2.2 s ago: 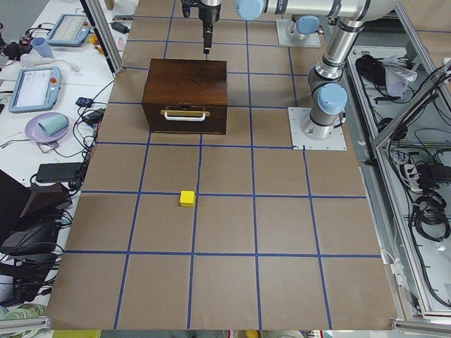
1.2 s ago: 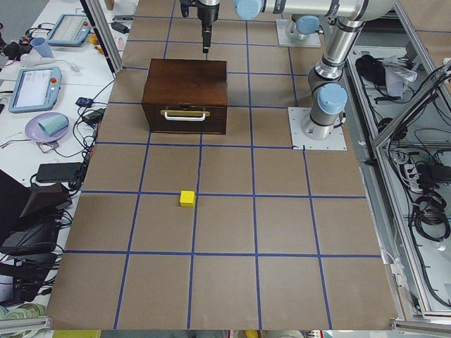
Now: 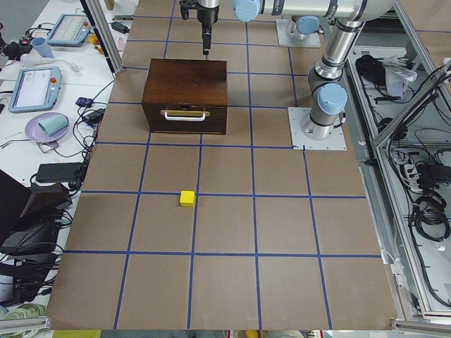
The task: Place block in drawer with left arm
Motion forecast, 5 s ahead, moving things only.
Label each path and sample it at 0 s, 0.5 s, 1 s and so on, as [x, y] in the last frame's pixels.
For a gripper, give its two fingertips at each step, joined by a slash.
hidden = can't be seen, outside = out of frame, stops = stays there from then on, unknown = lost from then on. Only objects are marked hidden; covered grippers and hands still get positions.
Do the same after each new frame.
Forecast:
robot's left gripper: [205, 55]/[205, 41] [205, 55]/[204, 41] [205, 55]/[204, 41] [203, 60]/[202, 45] [201, 75]/[200, 60] [199, 98]/[199, 82] [195, 118]/[196, 101] [192, 128]/[193, 109] [188, 132]/[189, 112] [187, 134]/[188, 114] [187, 136]/[188, 115]

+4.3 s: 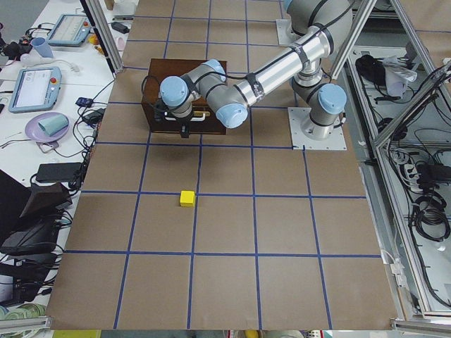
robot's left gripper: [188, 134]/[189, 113] [187, 135]/[188, 115] [187, 136]/[188, 116] [188, 138]/[188, 118] [188, 137]/[188, 120] [187, 138]/[187, 121] [188, 140]/[188, 123] [189, 145]/[190, 128] [189, 147]/[189, 130] [189, 149]/[189, 132] [190, 152]/[190, 135]

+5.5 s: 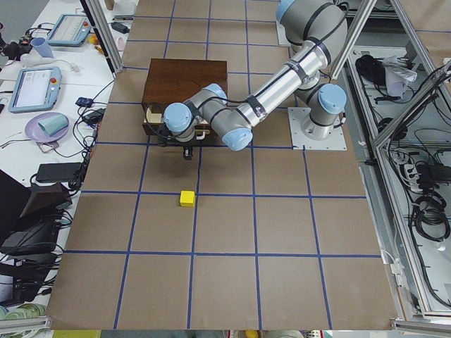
robot's left gripper: [191, 155]/[191, 138] [191, 158]/[192, 141] [191, 160]/[192, 143] [190, 161]/[191, 144] [190, 161]/[191, 143] [188, 161]/[189, 141] [190, 173]/[193, 153] [187, 185]/[191, 165] [184, 196]/[187, 176] [183, 202]/[187, 182] [186, 204]/[189, 184]

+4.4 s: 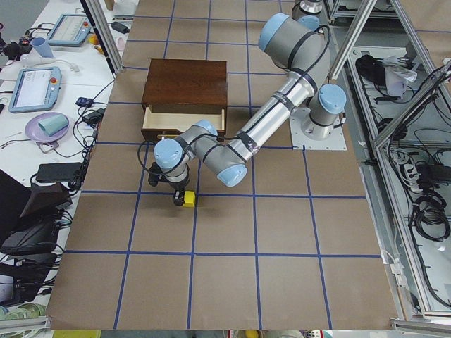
yellow block: [187, 199] [187, 199] [187, 199] [187, 199] [188, 197] [188, 196] [189, 188] [192, 172] [194, 157] [189, 138] [183, 119]
robot's left gripper: [183, 202]/[187, 181] [185, 203]/[189, 184] [186, 207]/[190, 187] [186, 208]/[189, 190] [187, 205]/[189, 193] [187, 204]/[189, 193] [189, 198]/[191, 186] [194, 182]/[196, 169] [193, 164]/[195, 153] [187, 143]/[189, 131] [182, 123]/[184, 113]

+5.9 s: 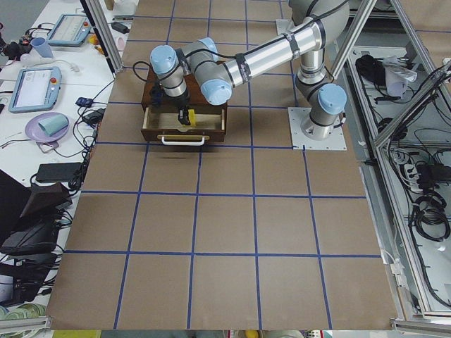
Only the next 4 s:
robot's left gripper: [188, 124]/[188, 114] [191, 128]/[191, 118] [191, 130]/[191, 120] [189, 128]/[190, 115] [189, 124]/[190, 107] [193, 105]/[194, 86] [198, 73]/[199, 57] [202, 57]/[202, 43] [200, 53]/[201, 39]

